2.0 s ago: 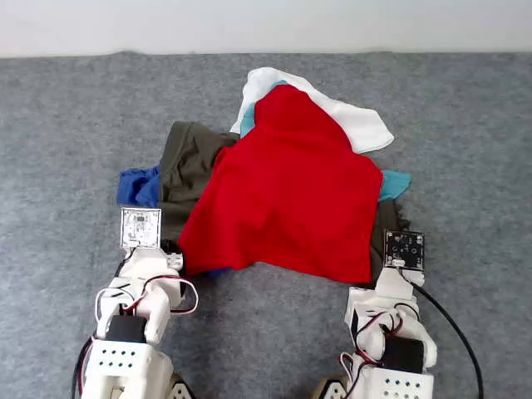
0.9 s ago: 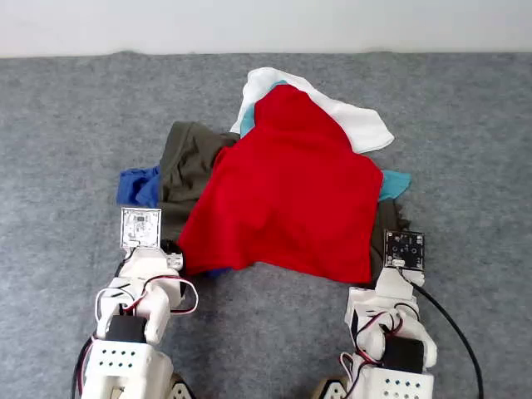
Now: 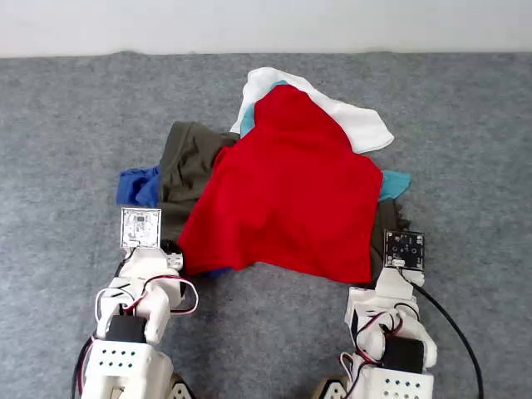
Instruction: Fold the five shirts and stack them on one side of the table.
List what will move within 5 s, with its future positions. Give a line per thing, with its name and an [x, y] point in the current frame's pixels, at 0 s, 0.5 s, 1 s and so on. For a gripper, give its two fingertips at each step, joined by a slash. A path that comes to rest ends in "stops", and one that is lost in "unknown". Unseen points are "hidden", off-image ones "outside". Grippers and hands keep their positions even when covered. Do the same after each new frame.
red shirt: [287, 198] [287, 198] [287, 198] [287, 198] [287, 198] [285, 198] [275, 186] [190, 173] [64, 192] [29, 222] [31, 235]
white shirt: [308, 118] [308, 118] [308, 118] [308, 118] [308, 118] [308, 118] [308, 118] [241, 140] [111, 165] [54, 190] [40, 199]
turquoise shirt: [316, 151] [316, 151] [316, 151] [316, 151] [316, 151] [316, 151] [313, 155] [229, 181] [108, 207] [57, 230] [43, 239]
dark olive shirt: [262, 201] [262, 201] [262, 201] [262, 201] [262, 201] [262, 201] [264, 203] [193, 220] [91, 258] [48, 288] [37, 299]
royal blue shirt: [181, 216] [181, 216] [181, 216] [181, 216] [181, 216] [181, 216] [184, 216] [153, 233] [86, 270] [54, 295] [46, 303]
left gripper: [170, 244]/[156, 243] [170, 246]/[155, 239] [160, 241]/[146, 231] [193, 205]/[175, 185] [230, 207]/[198, 176] [245, 228]/[212, 195] [222, 194]/[209, 181] [126, 163]/[116, 158] outside outside [7, 208]/[0, 204]

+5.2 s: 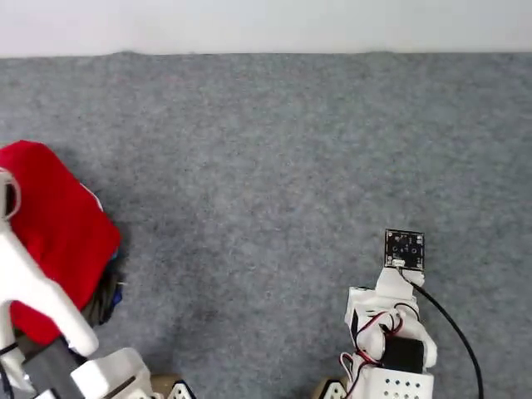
red shirt: [35, 235] [117, 194] [229, 189] [279, 219] [262, 231] [262, 234] [255, 235] [249, 236] [249, 236] [247, 235] [241, 231]
left gripper: [7, 208]/[0, 204] [101, 143]/[91, 139] [197, 141]/[188, 136] [218, 189]/[210, 183] [174, 234]/[166, 229] [173, 259]/[163, 252] [157, 238]/[144, 231] [149, 203]/[132, 196] [149, 186]/[130, 178] [134, 205]/[114, 198] [118, 209]/[99, 204]
right gripper: [382, 281]/[392, 282] [382, 281]/[392, 282] [382, 281]/[392, 282] [382, 281]/[392, 282] [382, 281]/[392, 282] [382, 281]/[392, 282] [374, 278]/[388, 276] [368, 277]/[385, 272] [354, 276]/[373, 265] [329, 265]/[345, 250] [319, 245]/[331, 234]

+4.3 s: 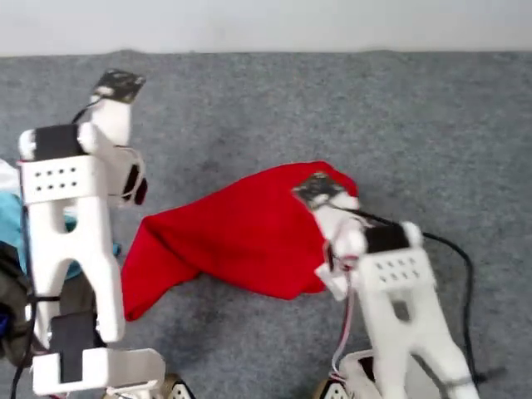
red shirt: [249, 236] [244, 233] [238, 229] [232, 221] [225, 218] [224, 216] [238, 214] [244, 213] [257, 203] [259, 192] [250, 203]
left gripper: [140, 204]/[121, 196] [125, 208]/[105, 201] [109, 212]/[90, 207] [110, 218]/[90, 213] [115, 226]/[95, 221] [130, 237]/[111, 230] [186, 257]/[168, 243] [233, 266]/[216, 250] [209, 244]/[198, 234] [169, 210]/[160, 203] [142, 209]/[133, 203]
right gripper: [332, 273]/[351, 256] [323, 253]/[337, 241] [314, 233]/[323, 225] [299, 184]/[308, 177] [280, 152]/[289, 144] [275, 129]/[284, 120] [319, 138]/[327, 131] [334, 137]/[343, 130] [360, 135]/[369, 129] [380, 131]/[389, 124] [379, 170]/[388, 161]

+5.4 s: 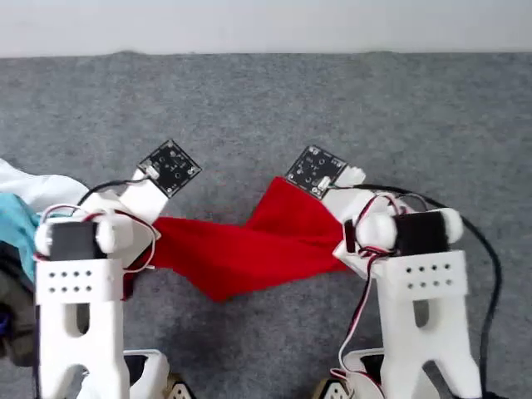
left gripper: [151, 241]/[143, 234] [173, 247]/[159, 235] [199, 266]/[183, 248] [225, 314]/[213, 291] [219, 313]/[208, 296] [212, 287]/[205, 279] [210, 245]/[203, 238] [194, 234]/[181, 223] [168, 217]/[150, 206] [171, 211]/[154, 199] [218, 253]/[206, 231]
right gripper: [347, 249]/[356, 242] [349, 256]/[358, 248] stops

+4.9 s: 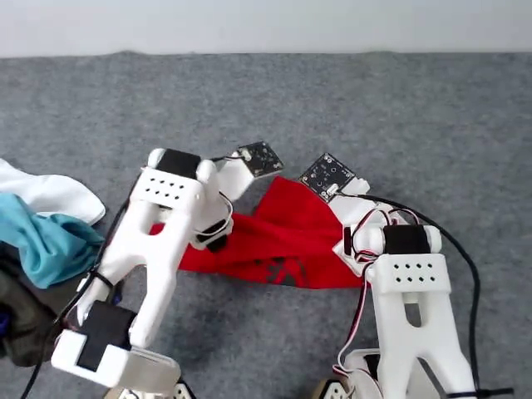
left gripper: [216, 249]/[205, 228] [226, 269]/[211, 244] [212, 259]/[200, 239] [198, 248]/[189, 234] [178, 243]/[170, 233] [150, 254]/[139, 242] [175, 267]/[165, 249] [222, 282]/[215, 260] [241, 276]/[234, 251] [249, 273]/[245, 255] [246, 285]/[243, 269]
right gripper: [351, 259]/[359, 251] [351, 259]/[359, 251] [352, 264]/[360, 256] [353, 269]/[361, 262] [355, 272]/[363, 265] [360, 270]/[369, 263] [366, 276]/[374, 268] [374, 278]/[383, 270] [380, 277]/[388, 269] stops

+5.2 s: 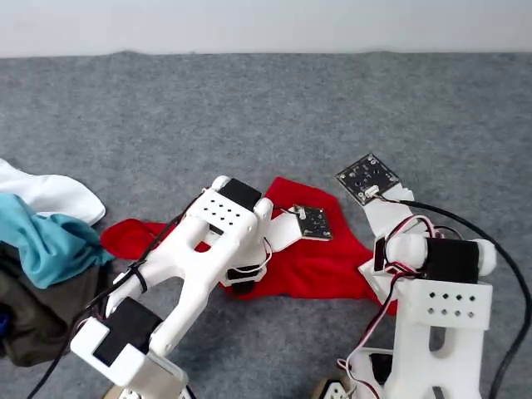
red shirt: [259, 250] [258, 252] [258, 254] [259, 253] [263, 252] [257, 258] [250, 260] [251, 260] [250, 258] stops
left gripper: [242, 292]/[239, 274] [229, 302]/[225, 275] [226, 312]/[223, 290] [217, 302]/[214, 292] [180, 289]/[175, 280] [129, 274]/[121, 267] [96, 262]/[87, 256] [92, 260]/[83, 254] [90, 255]/[81, 250] [88, 250]/[79, 245] [96, 246]/[87, 241]
right gripper: [380, 277]/[388, 269] [380, 277]/[388, 269] [380, 277]/[388, 269] [380, 277]/[388, 269] [380, 277]/[388, 269] [365, 287]/[374, 280] [336, 299]/[347, 287] [320, 277]/[335, 261] [309, 238]/[324, 223] [297, 199]/[313, 185] [294, 222]/[310, 205]

